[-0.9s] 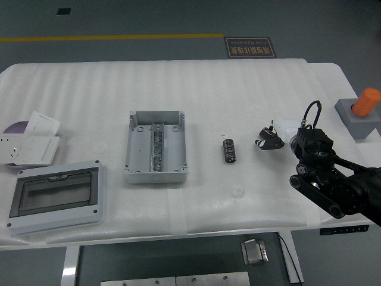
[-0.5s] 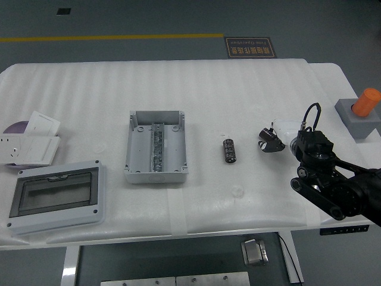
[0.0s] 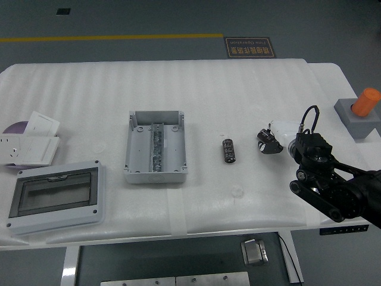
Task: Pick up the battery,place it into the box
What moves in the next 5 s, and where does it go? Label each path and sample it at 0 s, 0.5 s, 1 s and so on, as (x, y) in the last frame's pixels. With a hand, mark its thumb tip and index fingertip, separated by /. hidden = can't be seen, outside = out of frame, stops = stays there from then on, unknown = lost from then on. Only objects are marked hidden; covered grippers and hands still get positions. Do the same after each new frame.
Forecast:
dark brown cylindrical battery: (267, 138) (267, 138) (257, 130) (221, 126) (168, 136) (173, 160) (179, 156) stops
black cylindrical battery: (229, 151) (229, 151) (229, 151) (229, 151) hidden hidden (229, 151) (229, 151) (229, 151) (227, 148) (206, 133)
five-fingered robot hand: (260, 143)/(267, 131) (263, 143)/(266, 131) (253, 135)/(255, 123) (216, 132)/(220, 118) (163, 144)/(163, 127) (149, 153)/(148, 129) (193, 147)/(193, 116) (229, 163)/(227, 135) (225, 162)/(224, 133) (226, 161)/(225, 133) (205, 147)/(202, 119)

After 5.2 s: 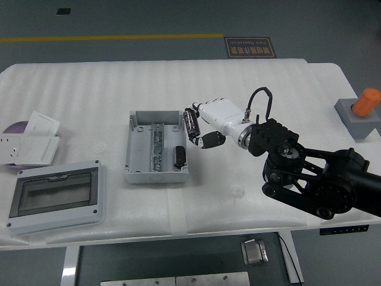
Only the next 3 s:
black cylindrical battery: (192, 123) (155, 149) (141, 156) stops
five-fingered robot hand: (190, 138)/(187, 110) (166, 155)/(158, 117) (185, 132)/(187, 96) (246, 105)/(259, 74) (282, 86)/(304, 61) (297, 78)/(322, 54) (304, 85)/(329, 64)

